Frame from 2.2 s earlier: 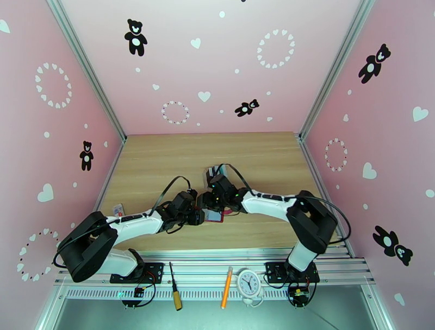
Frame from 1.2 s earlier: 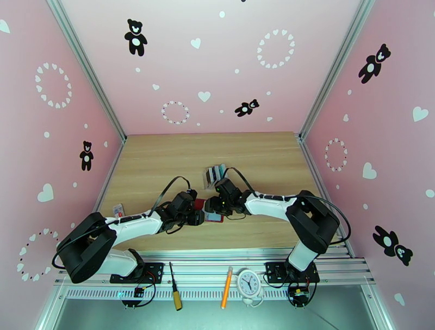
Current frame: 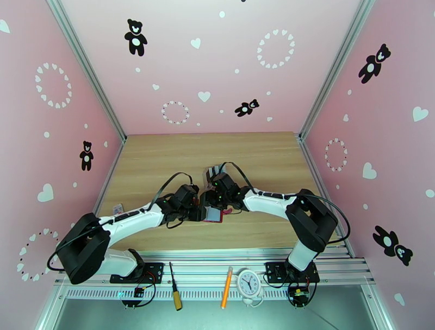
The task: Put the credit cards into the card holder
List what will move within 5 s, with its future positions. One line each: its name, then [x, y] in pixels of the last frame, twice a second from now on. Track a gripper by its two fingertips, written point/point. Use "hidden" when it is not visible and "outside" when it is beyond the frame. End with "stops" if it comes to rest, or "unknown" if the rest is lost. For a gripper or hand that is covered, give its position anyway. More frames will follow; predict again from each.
left gripper: [203, 215]/[203, 211] [192, 214]/[192, 210] [188, 216]/[188, 212] [189, 213]/[189, 209] [193, 200]/[193, 195] [198, 192]/[198, 187] [204, 185]/[204, 180] [208, 181]/[207, 176] stops
right gripper: [201, 205]/[202, 201] [194, 204]/[195, 200] [193, 206]/[193, 202] [192, 205]/[193, 201] [195, 198]/[195, 192] [204, 191]/[203, 186] [214, 186]/[214, 179] [220, 180]/[219, 173] [218, 175]/[217, 169] stops

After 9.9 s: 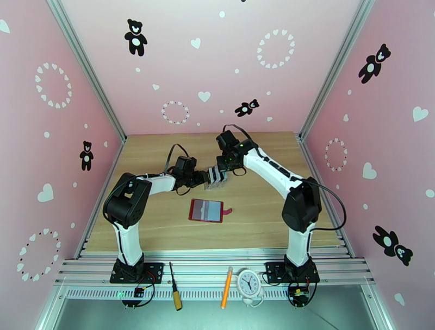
teal credit card: [222, 170] [222, 171] [219, 182] [217, 195] [213, 204] [211, 208] stops
left gripper: [207, 181]/[207, 177] [207, 179]/[206, 175] [205, 177]/[204, 173] [202, 182]/[201, 178] [197, 202]/[197, 198] [195, 210]/[195, 206] stops
right gripper: [222, 168]/[221, 166] [223, 170]/[223, 168] [223, 183]/[223, 180] [222, 198]/[222, 195] [218, 206]/[218, 204] [216, 210]/[216, 207] stops

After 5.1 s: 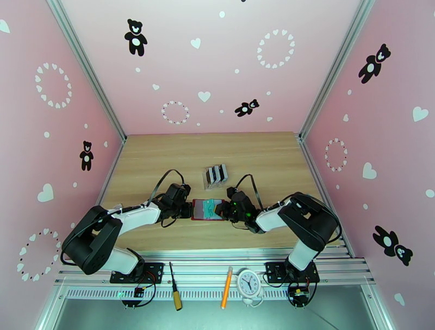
right gripper: [215, 211]/[215, 208] [214, 211]/[214, 208] [212, 211]/[212, 208] [211, 209]/[211, 207] [211, 211]/[211, 208] [210, 211]/[210, 209] [208, 212]/[208, 209] [205, 213]/[205, 210] [204, 213]/[204, 210] stops

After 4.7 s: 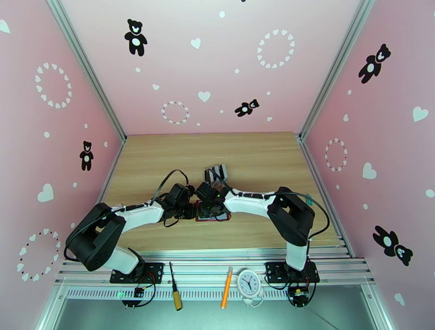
left gripper: [196, 213]/[196, 209] [195, 213]/[195, 208] [194, 212]/[194, 207] [197, 213]/[197, 209] [203, 215]/[203, 211] stops
right gripper: [202, 213]/[202, 211] [200, 213]/[200, 211] [201, 212]/[201, 210] [206, 210]/[206, 207] [215, 207]/[215, 204] [214, 206]/[214, 204] [213, 206]/[213, 203] [212, 206]/[212, 203] [211, 206]/[211, 204] [210, 206]/[210, 204] [207, 207]/[207, 204]

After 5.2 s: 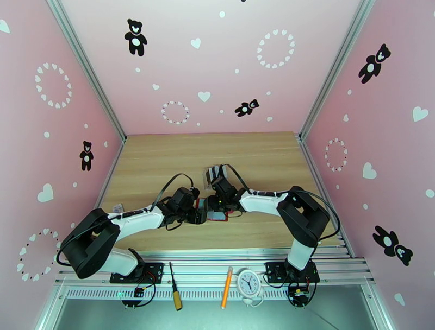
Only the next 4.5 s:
right gripper: [206, 207]/[206, 204] [205, 207]/[205, 204] [203, 206]/[203, 204] [203, 205]/[203, 202] [203, 203]/[203, 200] [203, 199]/[203, 197] [211, 200]/[211, 197] [215, 200]/[215, 197] [213, 198]/[213, 195] [212, 198]/[212, 196]

